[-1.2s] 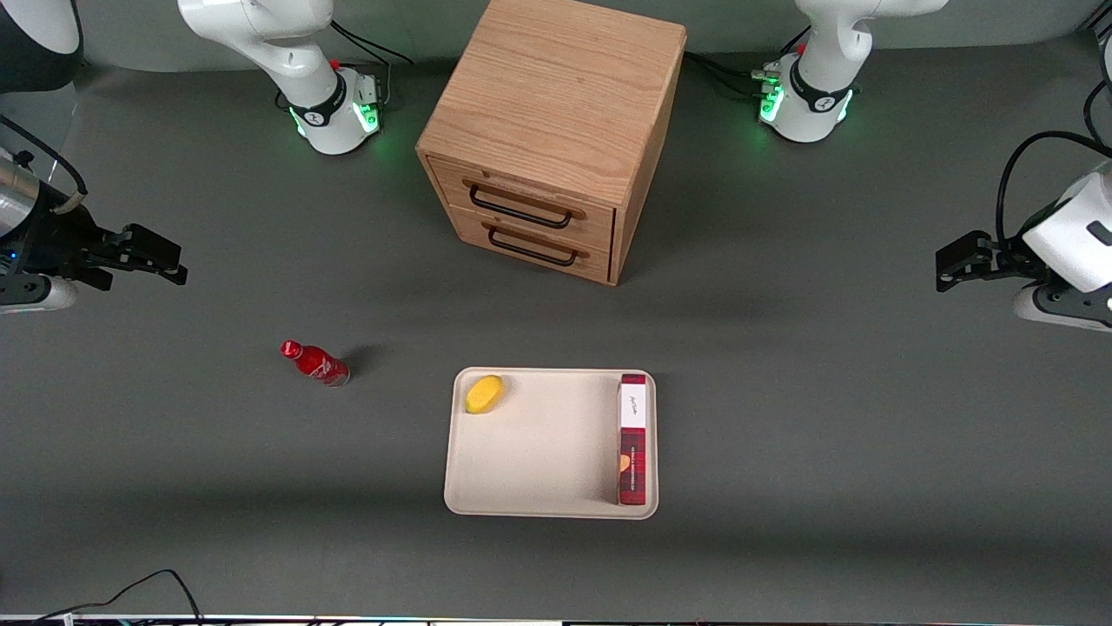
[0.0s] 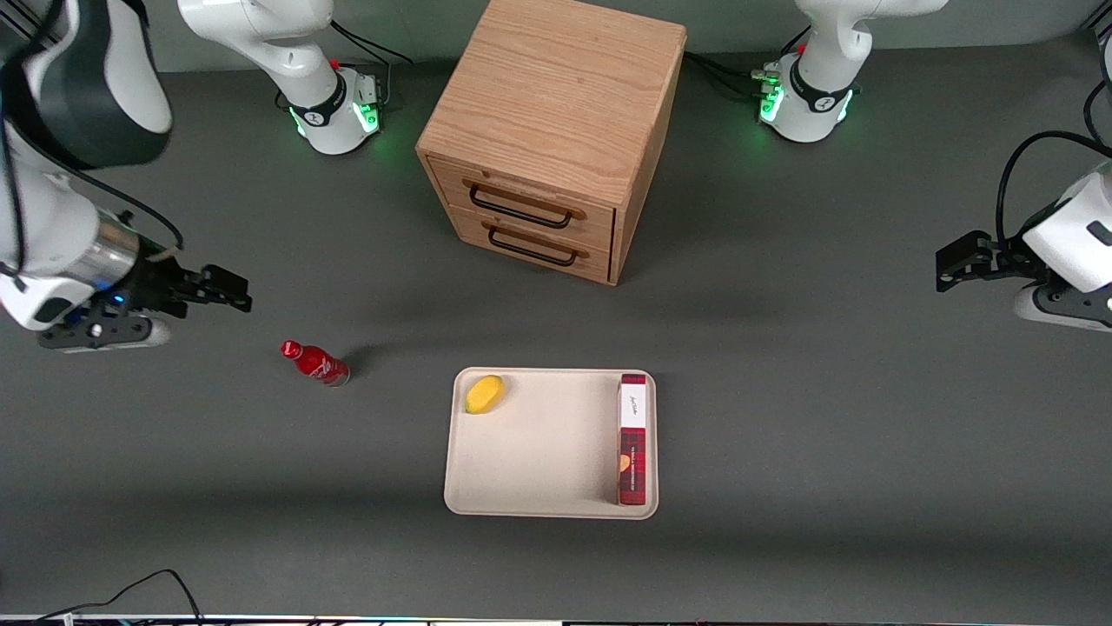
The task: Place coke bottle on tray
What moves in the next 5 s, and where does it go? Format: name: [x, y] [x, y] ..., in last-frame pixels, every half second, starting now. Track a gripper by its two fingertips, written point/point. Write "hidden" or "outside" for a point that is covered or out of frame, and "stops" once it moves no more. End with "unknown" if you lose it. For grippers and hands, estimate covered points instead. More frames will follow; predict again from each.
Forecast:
red coke bottle: [316, 363] [316, 363] [316, 363] [316, 363] [302, 358] [289, 352] [256, 332] [210, 302] [293, 378] [400, 430] [450, 460]
gripper: [187, 311]/[246, 306] [251, 332]/[303, 327] [268, 336]/[317, 332] [272, 346]/[318, 341] [280, 347]/[314, 344] [282, 349]/[298, 347] [195, 297]/[214, 295] [163, 279]/[184, 277] [266, 370]/[286, 368] [374, 416]/[393, 415] [429, 443]/[446, 443]

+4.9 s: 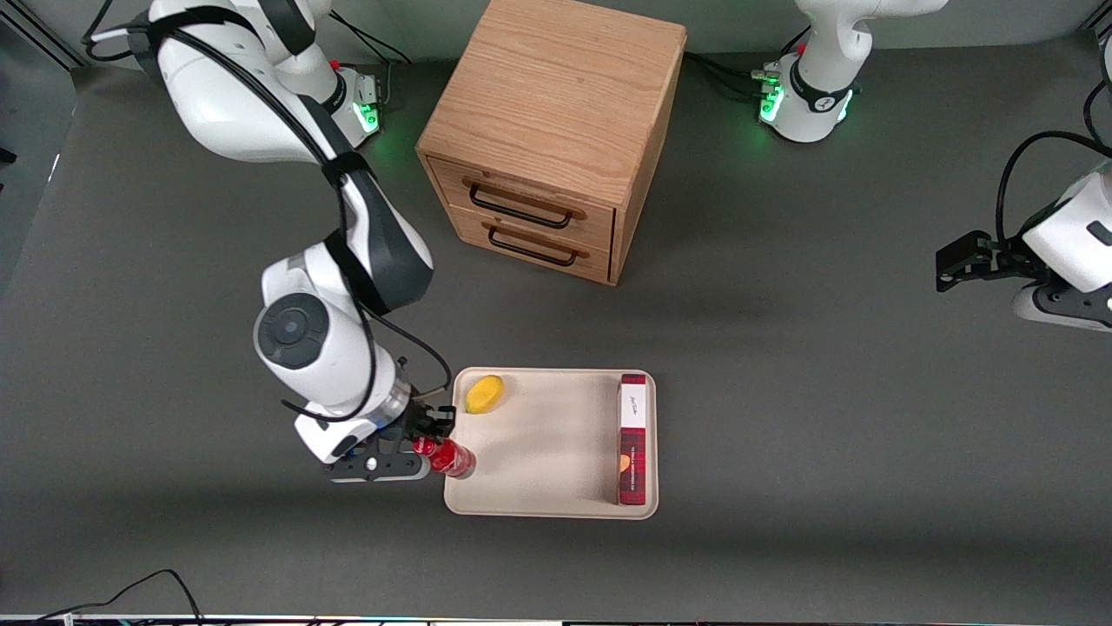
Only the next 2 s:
red coke bottle: [448, 457] [454, 469] [459, 479] stops
gripper: [421, 439]/[439, 439] [442, 452]/[458, 452] [430, 458]/[459, 459] [396, 456]/[452, 458] [266, 388]/[331, 385]

